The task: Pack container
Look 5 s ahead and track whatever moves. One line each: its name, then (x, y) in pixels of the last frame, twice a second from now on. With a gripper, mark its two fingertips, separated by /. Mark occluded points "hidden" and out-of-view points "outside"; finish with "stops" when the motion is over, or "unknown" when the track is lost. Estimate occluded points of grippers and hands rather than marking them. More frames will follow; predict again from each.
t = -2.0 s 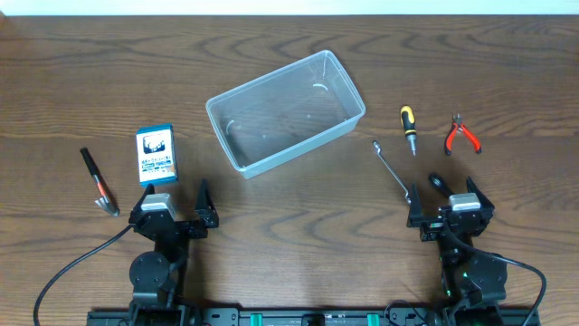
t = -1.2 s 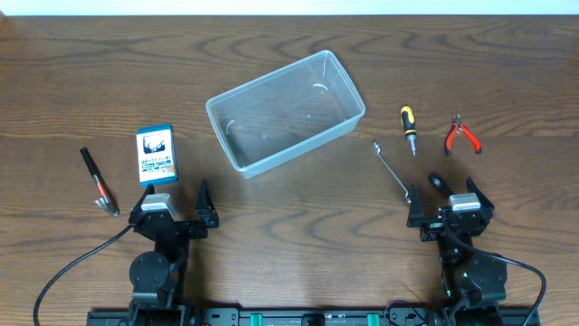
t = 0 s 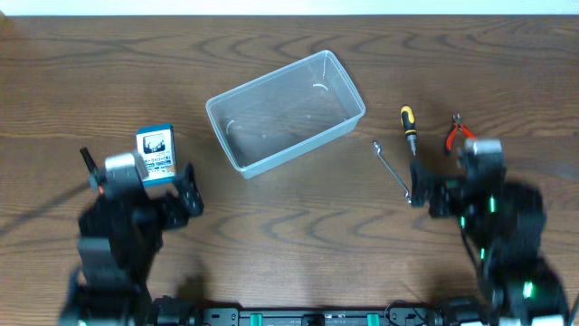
robot's left gripper: (137, 175)/(188, 166) (157, 169)/(203, 160) (220, 171)/(221, 171) (263, 165)/(264, 165) (270, 167)/(270, 167) (271, 165)/(271, 165) (268, 163)/(269, 164) (256, 155)/(257, 155) (252, 154)/(253, 154) (247, 160)/(248, 161) (177, 138)/(229, 146)
robot's right gripper: (412, 161)/(463, 157) (413, 95)/(422, 93) (366, 85)/(366, 85) (353, 91)/(353, 91) (351, 92)/(351, 92) (341, 106)/(341, 106) (344, 123)/(344, 123) (344, 142)/(344, 142) (337, 147)/(337, 147) (339, 117)/(341, 115) (361, 79)/(405, 56)

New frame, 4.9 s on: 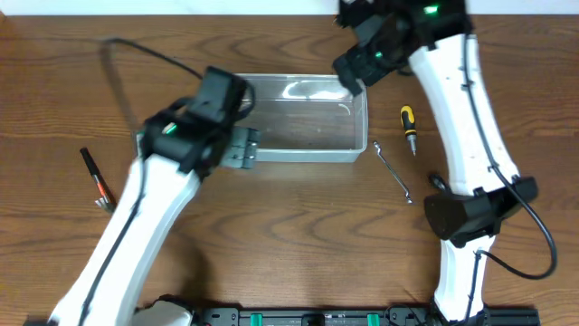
silver wrench: (393, 172) (393, 172) (393, 172) (393, 172) (393, 172) (393, 172) (393, 172) (393, 172) (393, 172) (396, 146) (371, 99)
robot's left gripper: (195, 134)/(243, 144) (108, 157)/(168, 150) (140, 180)/(194, 178) (142, 188)/(196, 187) (142, 190)/(196, 189) stops
robot's right gripper: (344, 81)/(385, 55) (451, 58)/(514, 47) (451, 166)/(516, 155) (414, 192)/(464, 178) (386, 175)/(422, 159) (379, 175)/(412, 158) (382, 179)/(409, 163) (389, 175)/(401, 169) (393, 175)/(394, 174) (394, 173)/(394, 173) (374, 79)/(374, 79)

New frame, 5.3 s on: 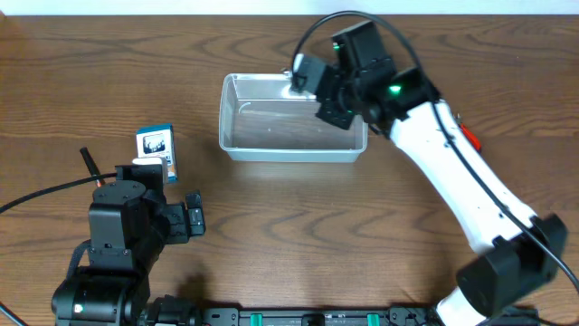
silver wrench: (318, 88) (317, 107) (317, 125) (316, 140) stops
robot's right gripper: (317, 95)/(317, 95) (310, 127)/(310, 127) (311, 137)/(313, 131) (310, 120)/(322, 101) (434, 85)/(489, 71) (413, 117)/(454, 107) (391, 126)/(429, 117) (388, 130)/(425, 120) (389, 131)/(425, 122) (396, 129)/(418, 123) (401, 128)/(414, 124)

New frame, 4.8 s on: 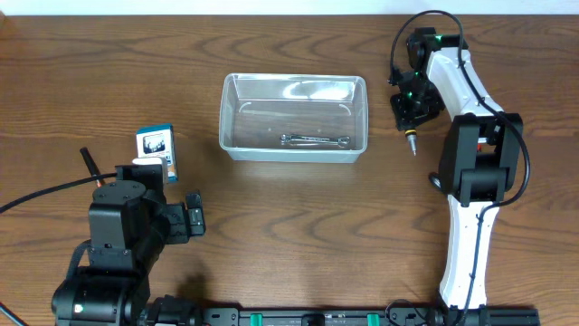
stubby yellow and black screwdriver: (409, 129) (410, 129) (410, 129) (381, 56) (298, 98) (296, 126) (297, 132) (292, 141) stops
robot's right gripper: (400, 128)/(414, 124) (402, 128)/(412, 125) (402, 128)/(412, 125) (381, 44)/(393, 36) (288, 110)/(290, 99) (291, 138)/(292, 128) (292, 142)/(294, 126) (309, 108)/(327, 70) (448, 90)/(504, 74) (422, 204)/(477, 188) (439, 235)/(489, 204)

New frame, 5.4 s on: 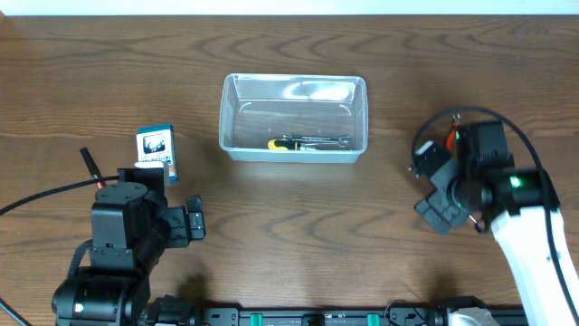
slim black-handled screwdriver: (452, 197) (452, 197) (452, 197) (452, 197) (452, 197) (449, 200) (447, 202) (446, 195) (440, 176) (435, 157) (432, 145)
robot's right gripper: (426, 209)/(462, 176) (434, 194)/(466, 166) (434, 198)/(463, 175) (428, 205)/(454, 186) (430, 199)/(448, 185) (433, 196)/(441, 189) (434, 194)/(438, 191) (435, 188)/(439, 184) (439, 183)/(444, 180) (432, 170)/(436, 166) (381, 93)/(386, 88)

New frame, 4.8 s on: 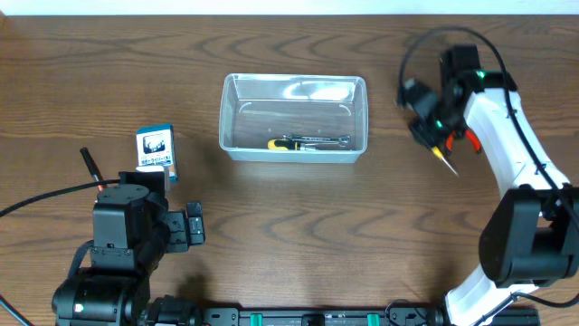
slim black-handled screwdriver: (432, 145) hidden hidden hidden (310, 164) stops
robot's right gripper: (415, 133)/(420, 129) (302, 102)/(305, 95) (289, 137)/(291, 131) (290, 151)/(295, 120) (317, 68)/(348, 39) (421, 76)/(467, 91) (426, 107)/(465, 126) (419, 127)/(456, 144) (415, 124)/(452, 140) (416, 123)/(452, 139) (437, 129)/(452, 137)

